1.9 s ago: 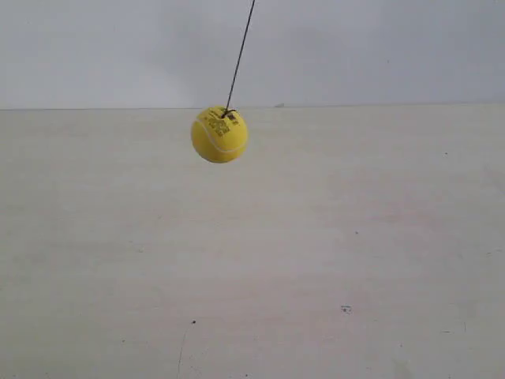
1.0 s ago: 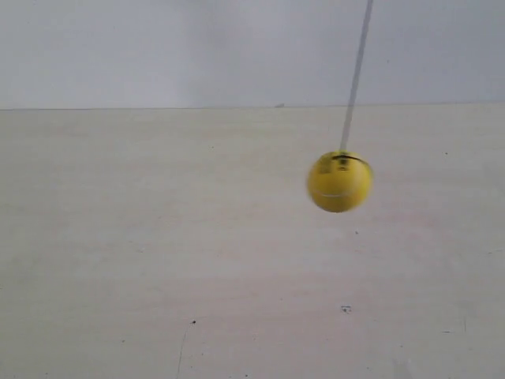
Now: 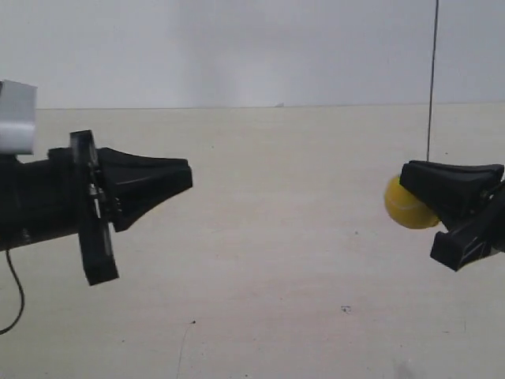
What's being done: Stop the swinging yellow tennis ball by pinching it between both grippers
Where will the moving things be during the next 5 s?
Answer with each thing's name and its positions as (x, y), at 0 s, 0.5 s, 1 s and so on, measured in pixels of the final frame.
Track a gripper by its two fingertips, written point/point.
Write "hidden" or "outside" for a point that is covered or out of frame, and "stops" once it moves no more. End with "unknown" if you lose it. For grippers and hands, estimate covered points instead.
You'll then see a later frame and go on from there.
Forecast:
yellow tennis ball: (416, 200) (392, 199) (368, 199) (349, 198) (347, 196) (349, 201) (350, 201) (342, 181) (331, 165) (334, 173) (341, 182)
robot's left gripper: (194, 171)/(196, 174) (273, 156)/(275, 159) (309, 179)/(311, 183) (318, 186)/(319, 190) (317, 185)/(318, 189) (321, 193)/(322, 197) (318, 181)/(327, 216) (313, 193)/(319, 214) (316, 188)/(317, 192) (314, 164)/(316, 168) (315, 180)/(316, 184)
robot's right gripper: (400, 171)/(400, 171) (395, 160)/(395, 160) (382, 171)/(382, 171) (379, 183)/(379, 183) (376, 191)/(376, 191) (376, 191)/(376, 191) (376, 191)/(376, 191) (393, 187)/(393, 187) (376, 189)/(376, 189) (365, 191)/(365, 191) (366, 191)/(366, 191)

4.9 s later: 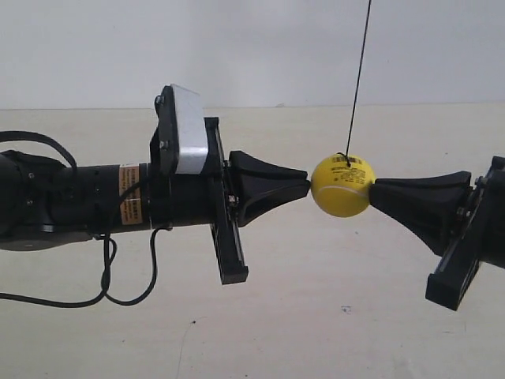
yellow tennis ball: (343, 186) (333, 167) (342, 182) (341, 184) (341, 184) (341, 185) (340, 189) (336, 199) (342, 187) (335, 193) (343, 191)
robot's left gripper: (312, 181)/(314, 185) (320, 180)/(321, 185) (313, 177)/(315, 181) (316, 179)/(318, 184) (316, 180)/(318, 184) (313, 179)/(315, 183) (289, 160)/(291, 164) (291, 174)/(293, 178) (306, 190)/(307, 194) (308, 174)/(310, 178) (319, 184)/(321, 188)
robot's right gripper: (366, 191)/(366, 191) (368, 192)/(368, 192) (373, 186)/(373, 186) (368, 191)/(368, 191) (368, 191)/(368, 191) (369, 191)/(369, 191) (395, 183)/(395, 183) (405, 175)/(405, 175) (366, 210)/(366, 210) (367, 198)/(367, 198) (372, 196)/(372, 196)

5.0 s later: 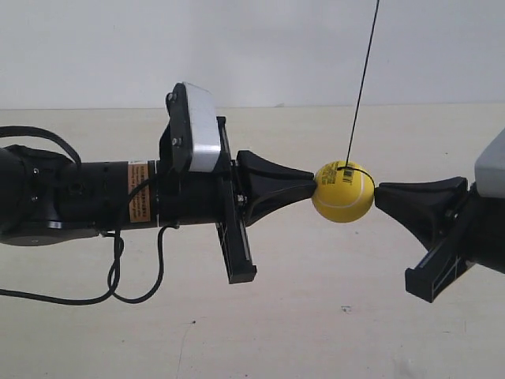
yellow tennis ball: (343, 191) (342, 192) (347, 194) (348, 198) (340, 202) (356, 189) (349, 216) (339, 228) (342, 212) (345, 203) (350, 225)
robot's left gripper: (319, 184)/(321, 188) (318, 184)/(319, 188) (318, 184)/(320, 189) (296, 166)/(297, 169) (260, 145)/(263, 148) (296, 179)/(297, 183) (320, 209)/(321, 214) (315, 221)/(316, 225) (318, 216)/(319, 220) (300, 189)/(301, 193) (297, 189)/(299, 193)
robot's right gripper: (372, 196)/(372, 196) (372, 196)/(372, 196) (374, 195)/(374, 195) (393, 187)/(393, 187) (420, 186)/(420, 186) (399, 180)/(399, 180) (375, 198)/(375, 198) (360, 223)/(360, 223) (359, 216)/(359, 216) (384, 197)/(384, 197) (390, 197)/(390, 197)

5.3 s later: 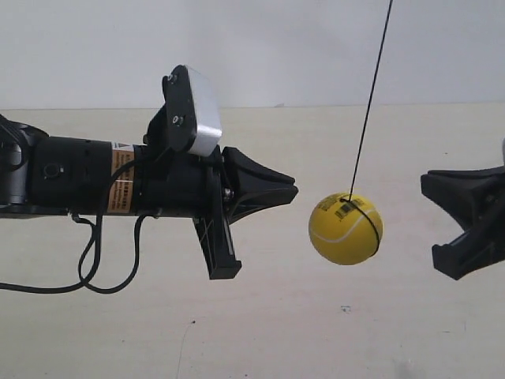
yellow tennis ball: (346, 229) (334, 224) (335, 235) (333, 223) (359, 213) (362, 210) (330, 216) (350, 216) (346, 218) (325, 222) (330, 221)
robot's left gripper: (297, 189)/(299, 193) (240, 146)/(242, 149) (194, 86)/(197, 89) (85, 50)/(89, 54) outside outside stops
robot's right gripper: (423, 179)/(423, 179) (436, 164)/(436, 164) (440, 158)/(440, 158) (463, 141)/(463, 141) outside outside outside stops

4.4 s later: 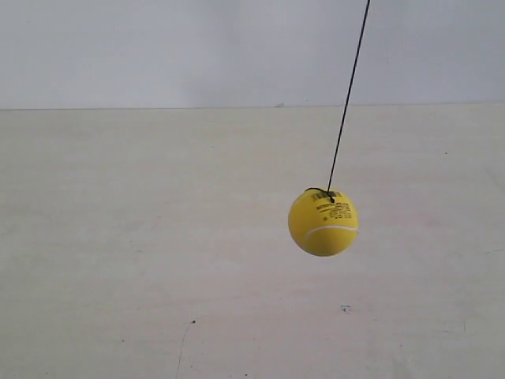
yellow tennis ball: (324, 222) (328, 222) (333, 221) (338, 223) (342, 226) (361, 223) (351, 219) (335, 230) (338, 230) (342, 230) (347, 229)

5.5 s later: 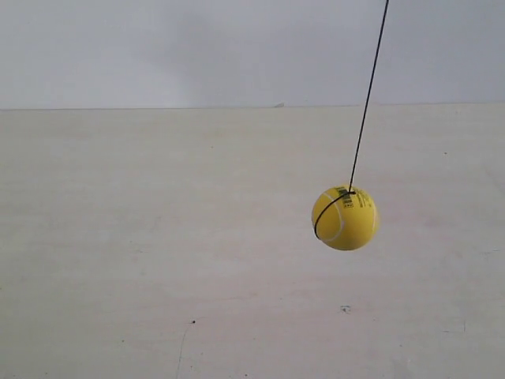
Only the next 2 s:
yellow tennis ball: (345, 217) (344, 232) (343, 238) (341, 241) (339, 244)

